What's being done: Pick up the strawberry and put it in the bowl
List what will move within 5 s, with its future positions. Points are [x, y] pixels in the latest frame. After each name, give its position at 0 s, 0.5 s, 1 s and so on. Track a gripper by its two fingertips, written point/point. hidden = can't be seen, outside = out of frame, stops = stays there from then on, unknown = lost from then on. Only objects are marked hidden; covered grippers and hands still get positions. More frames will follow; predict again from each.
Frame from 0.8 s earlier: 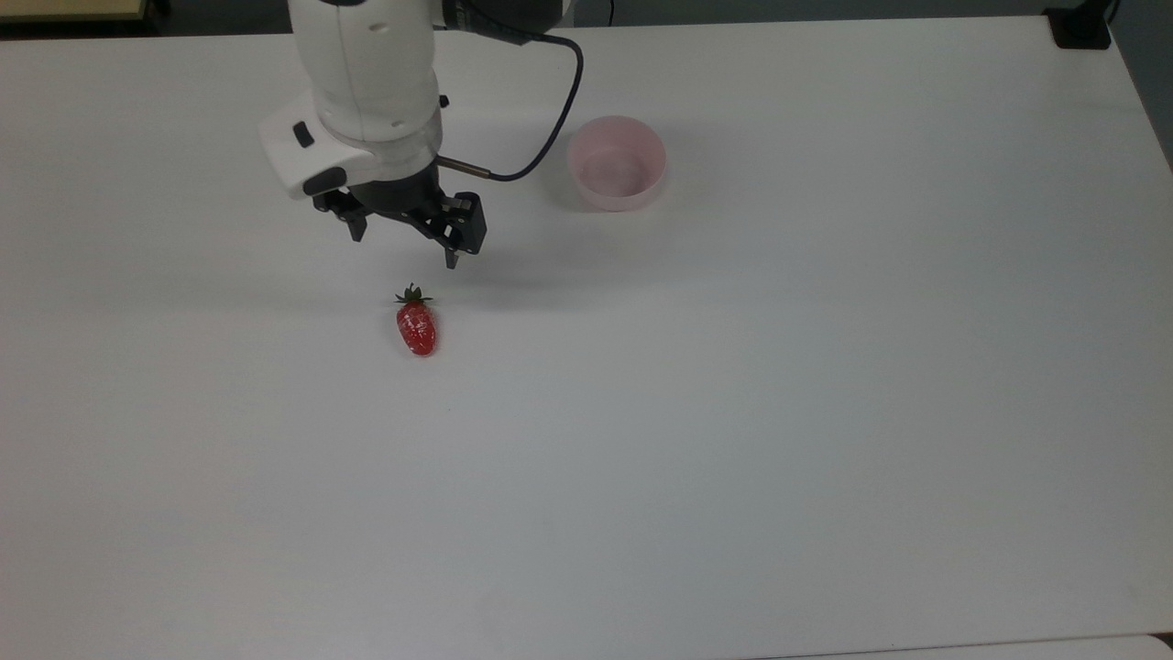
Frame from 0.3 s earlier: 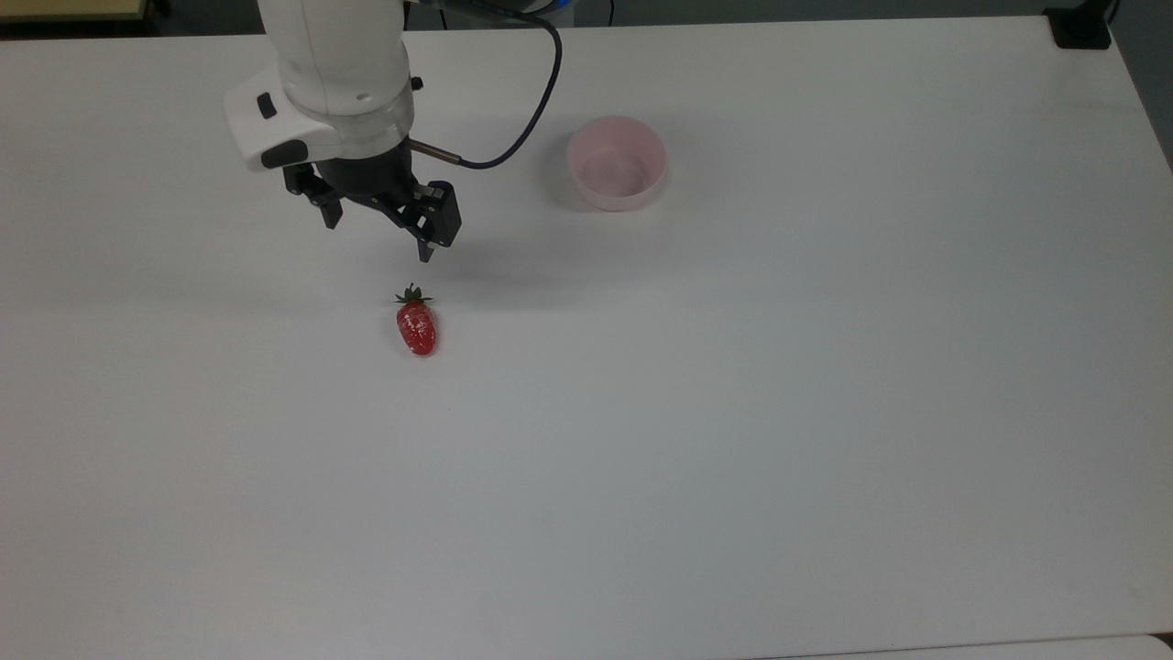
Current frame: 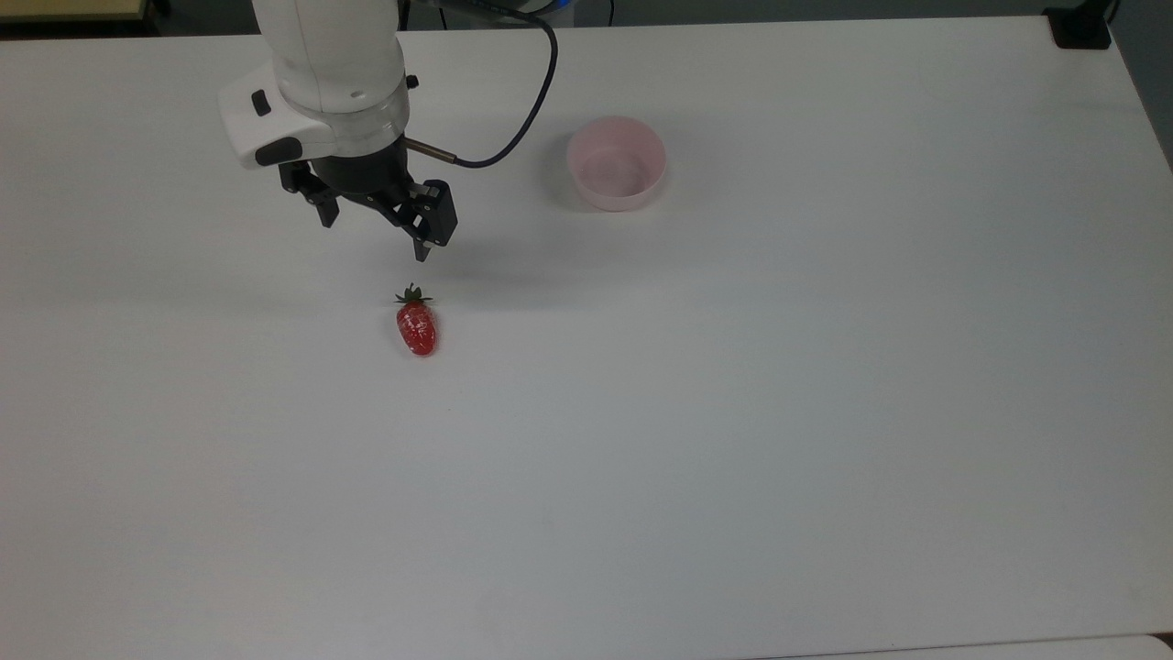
gripper: [337, 220]/[420, 250] [333, 219]/[416, 250] [330, 219]/[413, 250] [325, 215]/[408, 247] [321, 214]/[404, 246] [315, 211]/[398, 244] [310, 208]/[393, 241] [304, 202]/[390, 231] [303, 188]/[394, 209] [318, 195]/[411, 205] [355, 259]/[433, 256]

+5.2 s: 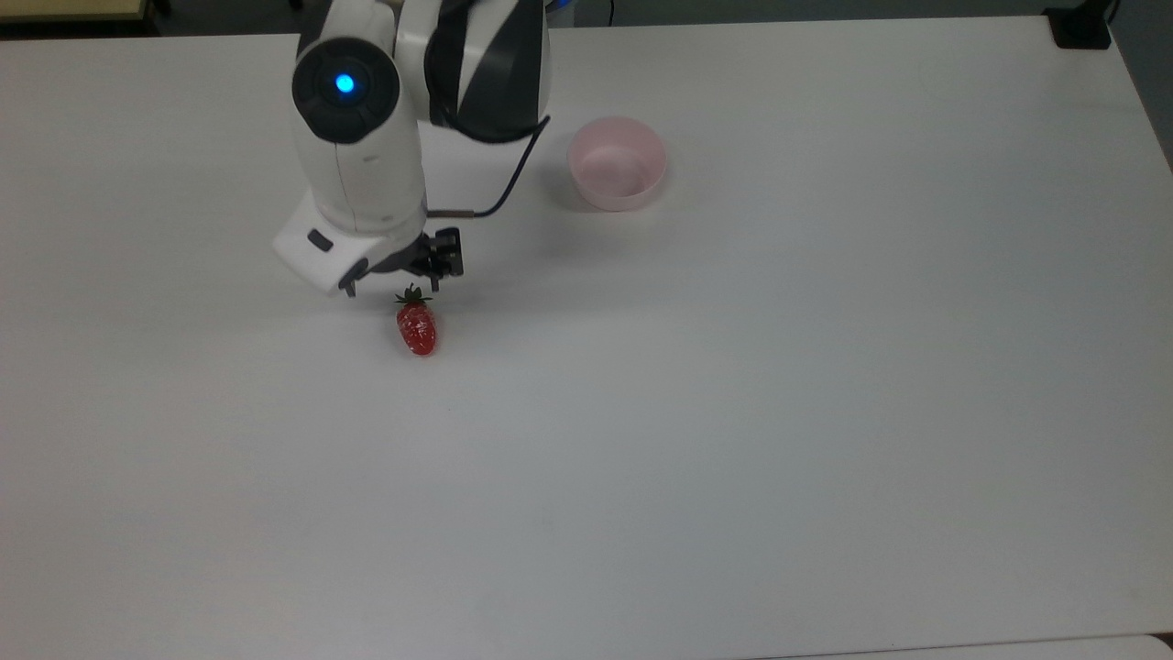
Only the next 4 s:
red strawberry: [416, 323] [416, 323] [425, 324] [420, 302] [508, 221] hidden hidden hidden [618, 172]
gripper: [358, 285]/[433, 281] [394, 324]/[456, 318] [411, 341]/[448, 338] [407, 322]/[440, 319] [493, 234]/[526, 227] [589, 172]/[619, 161] [594, 161]/[649, 149] [563, 139]/[648, 133] [452, 64]/[551, 69]

